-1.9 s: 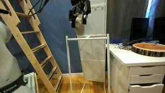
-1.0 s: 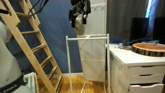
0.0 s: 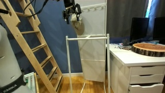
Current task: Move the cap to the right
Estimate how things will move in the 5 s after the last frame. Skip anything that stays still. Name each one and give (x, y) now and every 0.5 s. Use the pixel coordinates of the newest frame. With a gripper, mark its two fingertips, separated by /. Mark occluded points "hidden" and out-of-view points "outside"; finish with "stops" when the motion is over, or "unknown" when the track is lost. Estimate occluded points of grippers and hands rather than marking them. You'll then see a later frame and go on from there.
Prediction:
beige baseball cap: (77, 24) (77, 24) (77, 24) (77, 24) (77, 24) (77, 24) (77, 24) (77, 24) (77, 23) (77, 22) (80, 20)
gripper: (78, 21)/(69, 24) (75, 20)/(67, 21) (74, 17)/(66, 18) (74, 17)/(66, 18) (76, 15)/(68, 16) (77, 14)/(70, 15) (78, 15)/(71, 16) (77, 17)/(73, 18) (75, 17)/(75, 17) (75, 14)/(74, 14) (77, 8)/(77, 8)

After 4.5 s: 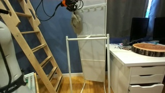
beige baseball cap: (77, 22) (80, 21) (83, 19) (87, 18) (91, 19) (94, 20) (96, 22) stops
gripper: (75, 14)/(74, 14) (77, 8)/(77, 8) (79, 8)/(79, 8) (85, 8)/(85, 8) (89, 9)/(89, 9) (93, 11)/(93, 11) (95, 12)/(95, 12) (95, 14)/(95, 14) (94, 15)/(94, 15) stops

